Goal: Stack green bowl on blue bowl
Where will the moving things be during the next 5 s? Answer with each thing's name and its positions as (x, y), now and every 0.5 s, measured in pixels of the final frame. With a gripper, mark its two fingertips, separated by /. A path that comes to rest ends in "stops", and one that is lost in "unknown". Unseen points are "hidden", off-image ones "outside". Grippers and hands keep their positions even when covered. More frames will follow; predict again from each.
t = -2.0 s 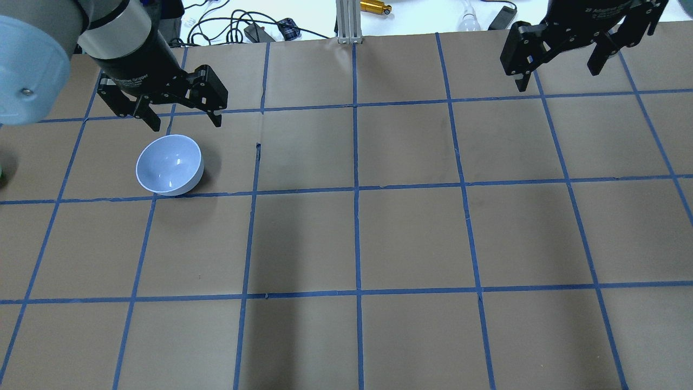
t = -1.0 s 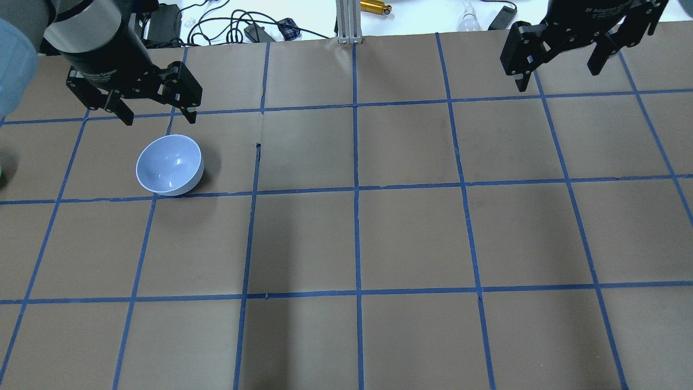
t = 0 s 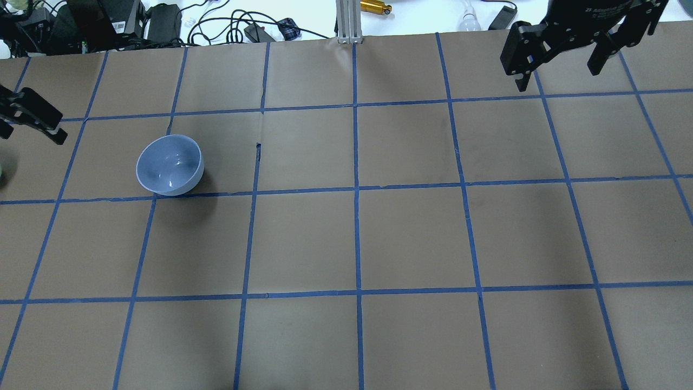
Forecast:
robot's left gripper: (13, 135)/(62, 141) outside/(13, 162) outside outside outside outside outside outside outside outside outside

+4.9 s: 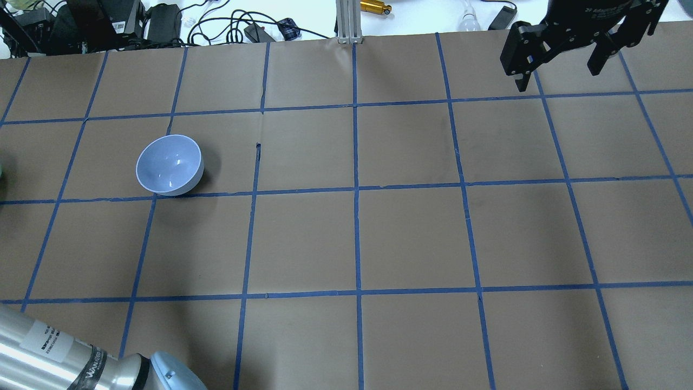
green bowl: hidden hidden hidden hidden hidden hidden hidden hidden (136, 111) (160, 133) (156, 144)
robot's left gripper: outside outside outside outside outside outside outside (57, 127)/(57, 129) (127, 146)/(126, 148) (160, 171)/(159, 173) (154, 181)/(154, 183)

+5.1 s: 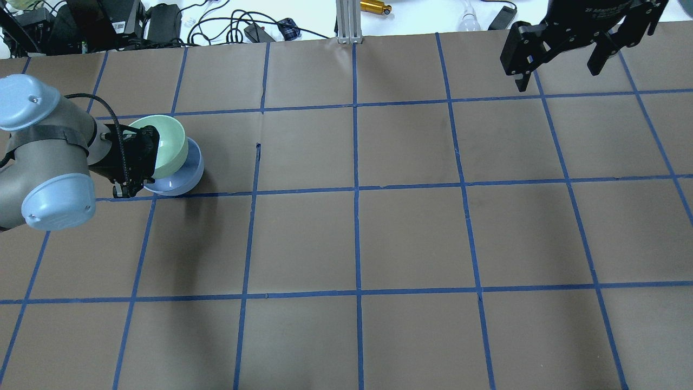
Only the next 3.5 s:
green bowl: (156, 146) (168, 163) stops
robot's left gripper: (154, 182)/(154, 185) (155, 171)/(151, 197) (148, 148)/(148, 188) (145, 119)/(160, 155) (142, 104)/(171, 132) (143, 123)/(191, 135) (147, 142)/(203, 141) (143, 143)/(200, 141)

